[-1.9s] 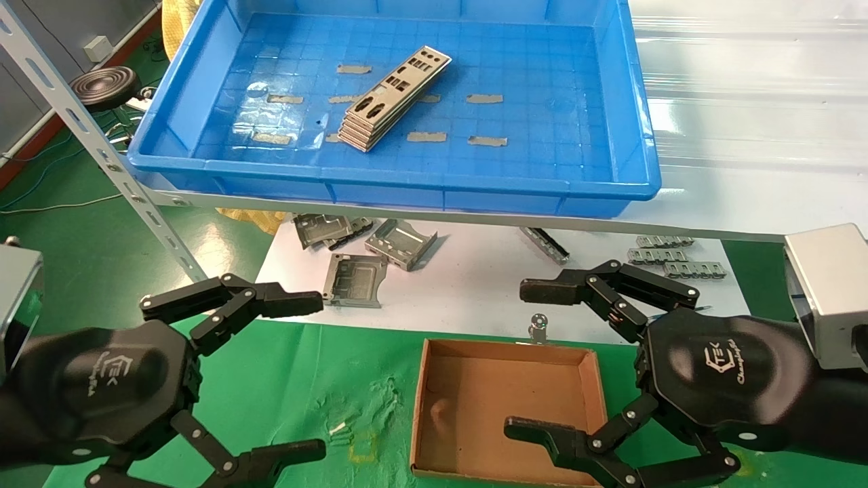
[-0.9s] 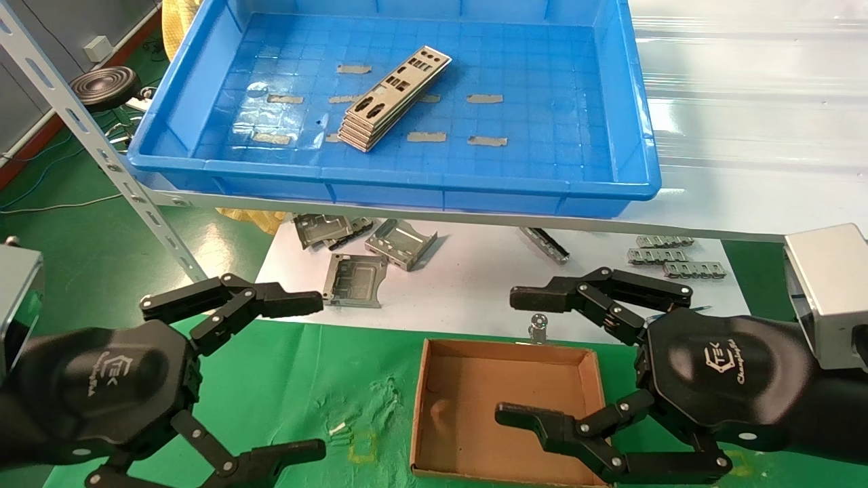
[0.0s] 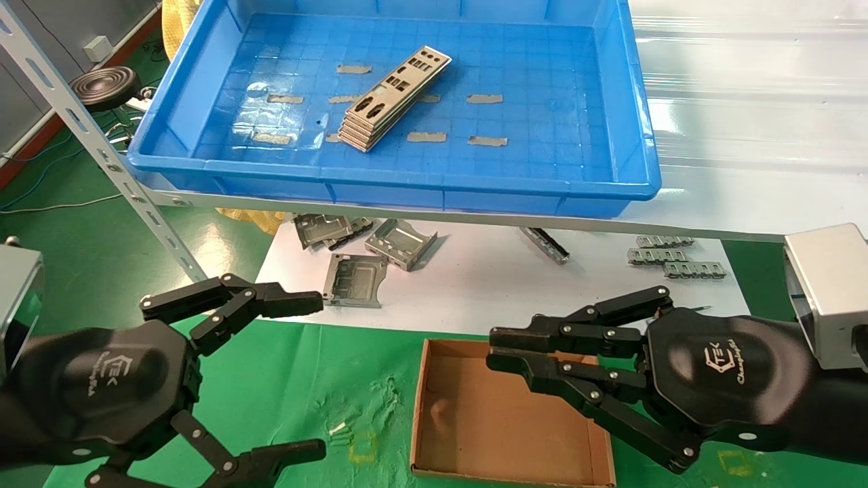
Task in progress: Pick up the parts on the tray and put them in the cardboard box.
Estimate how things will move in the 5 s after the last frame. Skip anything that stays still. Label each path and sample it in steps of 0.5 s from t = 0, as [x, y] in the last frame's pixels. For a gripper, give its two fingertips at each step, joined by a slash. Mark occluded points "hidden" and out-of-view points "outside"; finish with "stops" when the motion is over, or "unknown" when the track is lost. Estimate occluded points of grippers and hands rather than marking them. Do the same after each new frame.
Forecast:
robot's left gripper: [305, 436]/[304, 318] [305, 436]/[304, 318] [305, 436]/[304, 318] [305, 436]/[304, 318] [305, 436]/[304, 318] [328, 332]/[315, 235] [390, 135]/[358, 77] [428, 84]/[390, 43] [431, 81]/[390, 45] [440, 92]/[400, 58] [431, 89]/[398, 61]
robot's right gripper: [538, 367]/[540, 343] [538, 357]/[538, 352] [538, 357]/[538, 352] [538, 357]/[538, 352] [538, 357]/[538, 352] [538, 360]/[539, 349] [540, 377]/[543, 335] [550, 403]/[554, 317] [558, 416]/[562, 309] stops

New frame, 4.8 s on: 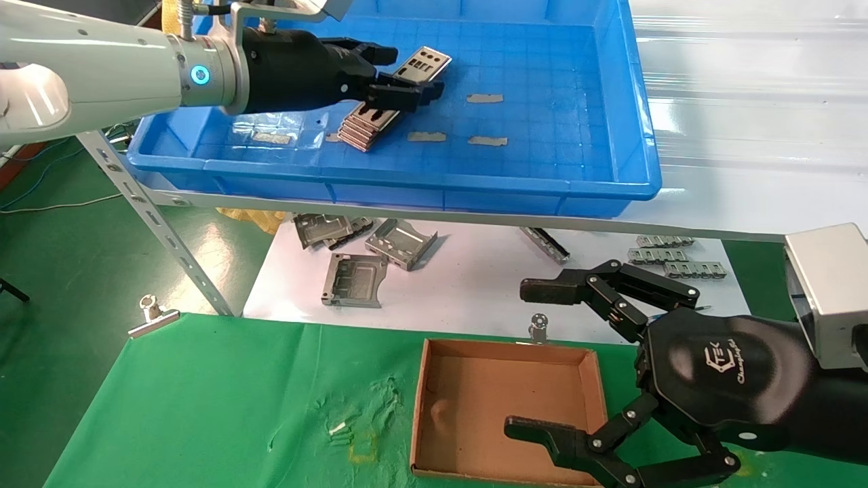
metal I/O shield plate: [399, 87] [400, 87] [400, 56] [400, 46] [410, 165] [462, 312] [510, 381] [508, 395] stops
robot's left gripper: [436, 92]/[399, 61] [426, 87]/[402, 66] [422, 54]/[407, 41] [433, 25]/[420, 6] [419, 167]/[415, 137] [474, 327]/[474, 299] [515, 391]/[516, 367] [517, 402]/[519, 379] [522, 402]/[523, 366] [523, 415]/[513, 350] [510, 413]/[497, 338]

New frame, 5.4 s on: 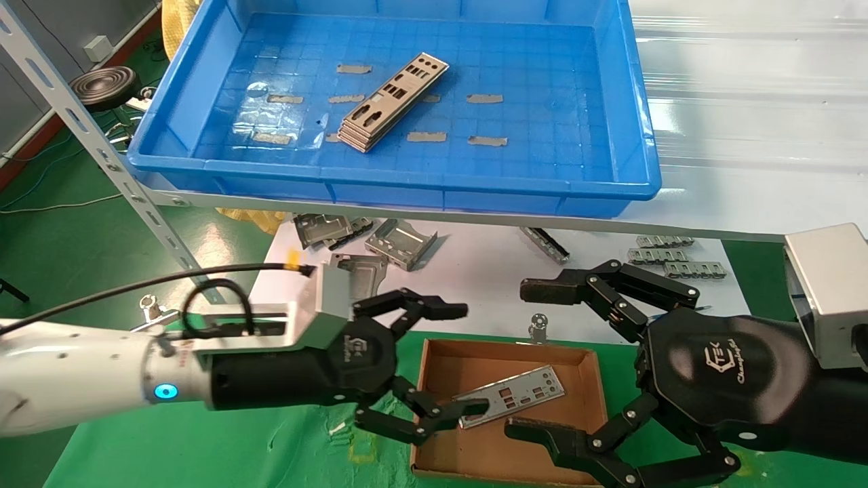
robot's left gripper: [476, 395]/[461, 318] [423, 383]/[409, 301] [366, 393]/[356, 299] [311, 431]/[309, 315] [300, 443]/[301, 322] [303, 438]/[304, 319] stops

